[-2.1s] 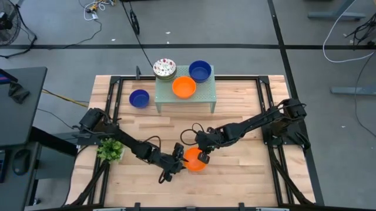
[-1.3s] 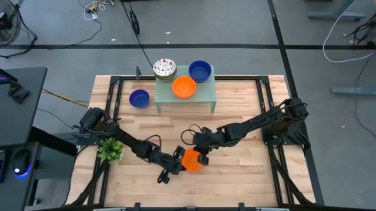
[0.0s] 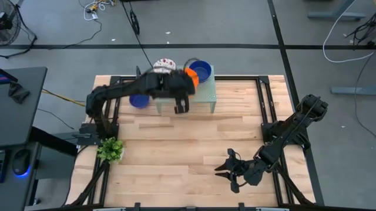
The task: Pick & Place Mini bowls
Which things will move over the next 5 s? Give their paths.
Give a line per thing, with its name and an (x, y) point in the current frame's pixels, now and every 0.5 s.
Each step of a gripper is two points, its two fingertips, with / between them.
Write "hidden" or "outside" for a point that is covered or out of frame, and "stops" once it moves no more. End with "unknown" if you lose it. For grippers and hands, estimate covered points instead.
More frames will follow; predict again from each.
orange mini bowl: (187, 80) (184, 85) stops
blue mini bowl: (139, 98) (139, 98) (139, 98) (139, 98) (139, 98) (139, 98) (139, 98) hidden hidden (137, 116) (156, 150)
robot's left gripper: (188, 94)/(188, 94) (184, 93)/(185, 94) (186, 91)/(186, 95) (173, 92)/(174, 100) (151, 110)/(153, 117) (143, 115)/(145, 122) (143, 102)/(147, 109) (141, 102)/(145, 107) (142, 105)/(144, 107) (140, 123)/(140, 123) (155, 160)/(155, 160)
robot's right gripper: (215, 174)/(215, 170) (215, 175)/(215, 171) (215, 175)/(215, 172) (216, 175)/(215, 171) (216, 175)/(215, 171) (215, 175)/(215, 171) (214, 174)/(214, 170) (214, 174)/(214, 170) (214, 174)/(214, 171) (214, 175)/(214, 171) (213, 188)/(212, 184)

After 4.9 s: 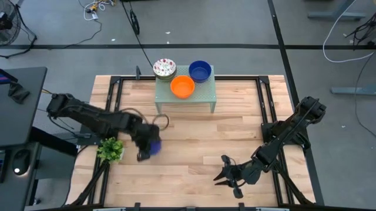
blue mini bowl: (150, 145) (179, 171) (183, 173) (187, 173) (195, 166) (211, 143) (201, 86) (199, 67) (201, 68) stops
robot's left gripper: (150, 152)/(150, 152) (170, 178)/(170, 178) (175, 180)/(175, 180) (178, 178)/(177, 178) (182, 170)/(181, 173) (180, 165)/(177, 172) (182, 159)/(180, 165) stops
robot's right gripper: (215, 185)/(214, 181) (199, 186)/(196, 178) (195, 179)/(190, 170) (195, 180)/(192, 175) (203, 180)/(203, 180) (214, 158)/(214, 158) (196, 92)/(196, 92) (195, 75)/(195, 75) stops

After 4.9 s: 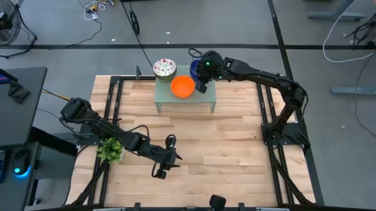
robot's left gripper: (182, 160)/(180, 166) (182, 160)/(180, 166) (181, 161)/(179, 168) (182, 159)/(180, 165) (183, 152)/(182, 158) (184, 147)/(184, 149) (173, 128)/(173, 129) (151, 121)/(151, 121) (144, 118)/(144, 119) (147, 119)/(147, 119) (147, 119)/(147, 120)
robot's right gripper: (196, 75)/(197, 74) (198, 77)/(200, 71) (222, 117)/(222, 110) (232, 129)/(231, 125) (233, 134)/(232, 131) (235, 128)/(235, 128) stops

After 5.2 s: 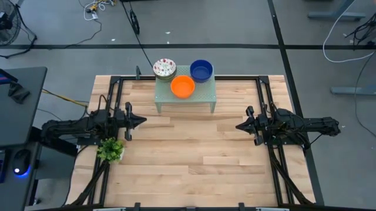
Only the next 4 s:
robot's right gripper: (236, 127)/(236, 127) (235, 123)/(235, 122) (235, 119)/(235, 118) stops

